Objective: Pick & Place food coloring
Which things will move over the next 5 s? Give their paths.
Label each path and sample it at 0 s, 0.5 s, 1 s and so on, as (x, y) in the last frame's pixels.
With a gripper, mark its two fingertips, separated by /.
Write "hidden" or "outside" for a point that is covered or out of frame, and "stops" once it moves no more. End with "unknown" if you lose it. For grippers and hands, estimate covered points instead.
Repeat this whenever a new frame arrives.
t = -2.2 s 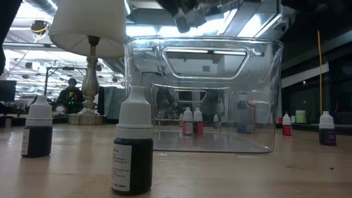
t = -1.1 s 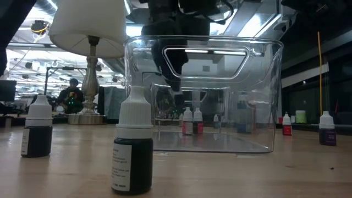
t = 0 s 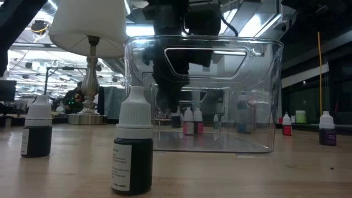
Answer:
dark blue food coloring bottle: (38, 127) (38, 127) (38, 127) (38, 127) (38, 127) (38, 127) (38, 127) (38, 127) (38, 127) (39, 123) (43, 104)
robot's left gripper: (176, 111)/(174, 111) (175, 110)/(172, 109) (184, 57)/(182, 52) (109, 4)/outside outside outside (71, 69)/(20, 52) (64, 122)/(19, 127) (56, 129)/(10, 134) (41, 130)/(23, 132) (40, 130)/(26, 130)

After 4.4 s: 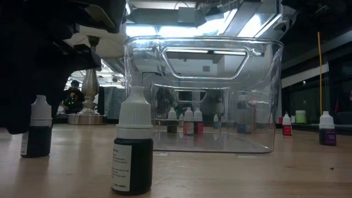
dark blue food coloring bottle: (38, 127) (42, 108) (49, 66) (65, 23) (149, 19) (184, 37) (172, 79) (177, 97) (176, 111) (175, 114) (175, 121)
robot's left gripper: (43, 130)/(19, 132) (43, 129)/(29, 130) (53, 71)/(43, 67) (55, 13)/(49, 7) (152, 22)/(151, 19) (184, 40)/(184, 38) (173, 82)/(172, 82) (179, 93)/(177, 92) (175, 112)/(173, 112) stops

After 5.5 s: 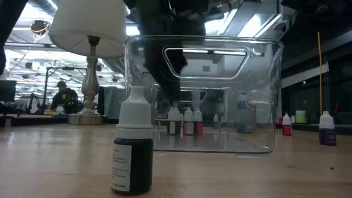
clear plastic bin: (203, 95) (203, 95) (203, 95) (203, 95) (203, 95) (203, 95) (210, 94) (217, 93) stops
robot's left gripper: (178, 101)/(175, 101) (177, 18)/(173, 12) outside outside (142, 1)/outside (152, 81)/(131, 58) (143, 109)/(116, 101) (155, 103)/(133, 90) (145, 92)/(123, 79) (158, 36)/outside (147, 79)/(116, 68)

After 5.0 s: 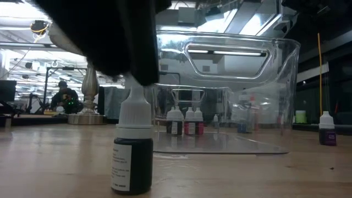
dark green food coloring bottle: (133, 141) (133, 141) (133, 141) (133, 141) hidden hidden (201, 11) (211, 29) (217, 75) (214, 104) (209, 117)
robot's left gripper: (147, 79)/(116, 68) (150, 96)/(122, 97) (147, 120)/(116, 134) (143, 123)/(129, 129) (160, 45)/(155, 38) outside outside (209, 18)/(208, 16) (218, 72)/(218, 71) (218, 104)/(217, 104) (210, 114)/(209, 115)

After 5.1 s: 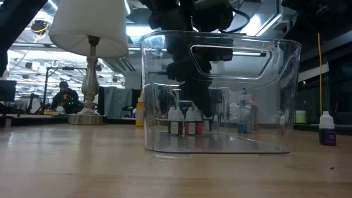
robot's left gripper: (210, 114)/(209, 115) (210, 113)/(209, 115) (221, 43)/(222, 42) outside outside outside outside outside stops
robot's right gripper: (278, 44)/(278, 45) (278, 44)/(278, 45) (278, 44)/(278, 45) (277, 43)/(276, 43) (264, 7)/(262, 8) (284, 11)/(282, 12) (291, 50)/(289, 51) (289, 85)/(286, 87) (288, 109)/(285, 109) (287, 122)/(284, 120) (288, 122)/(286, 121)

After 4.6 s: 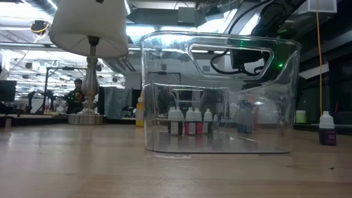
red food coloring bottle: (287, 124) (287, 124) (289, 112) (320, 75) (282, 34) (248, 40) (221, 64) (213, 92) (212, 113) (212, 120) (209, 121)
robot's right gripper: (288, 123)/(284, 121) (288, 122)/(286, 121) (293, 111)/(291, 111) (325, 71)/(323, 73) (287, 32)/(284, 35) (249, 20)/(246, 24) (222, 55)/(220, 58) (210, 85)/(208, 87) (214, 109)/(211, 109) (211, 116)/(208, 116) (216, 110)/(213, 110)

